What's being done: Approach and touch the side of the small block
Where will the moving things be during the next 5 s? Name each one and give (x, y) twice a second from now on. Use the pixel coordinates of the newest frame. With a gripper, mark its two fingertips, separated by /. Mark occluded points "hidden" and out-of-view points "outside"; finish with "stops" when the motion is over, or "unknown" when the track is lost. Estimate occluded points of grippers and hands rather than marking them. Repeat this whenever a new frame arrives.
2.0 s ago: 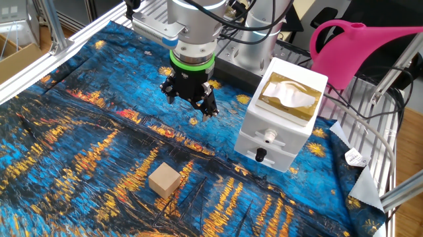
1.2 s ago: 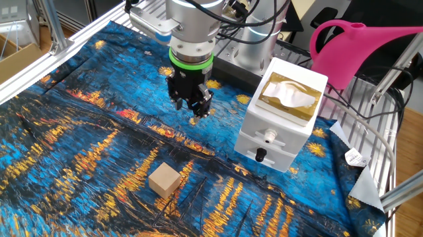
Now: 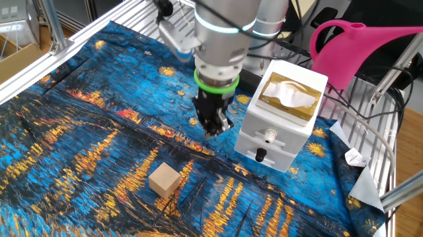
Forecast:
gripper: (209, 135)/(209, 135) (201, 148)/(201, 148) (196, 157)/(196, 157) (196, 156)/(196, 156) (196, 156)/(196, 156) (197, 156)/(197, 156) (196, 156)/(196, 156) (196, 156)/(196, 156) (194, 163)/(194, 163) (191, 171)/(191, 171) (191, 170)/(191, 170)

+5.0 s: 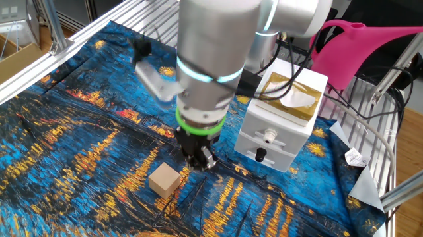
gripper: (191, 170)/(191, 170) (192, 169)/(192, 169) (192, 167)/(192, 167) (192, 167)/(192, 167) (193, 176)/(193, 176) (193, 186)/(193, 186) (193, 194)/(193, 194) (192, 199)/(192, 199) (190, 198)/(190, 198) (186, 198)/(186, 198) (180, 195)/(180, 195)

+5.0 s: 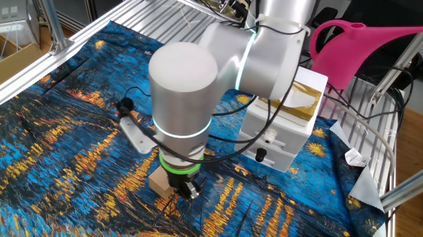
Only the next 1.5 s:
gripper: (180, 195)/(180, 195) (173, 193)/(173, 193) (176, 193)/(176, 193) (191, 183)/(191, 183)

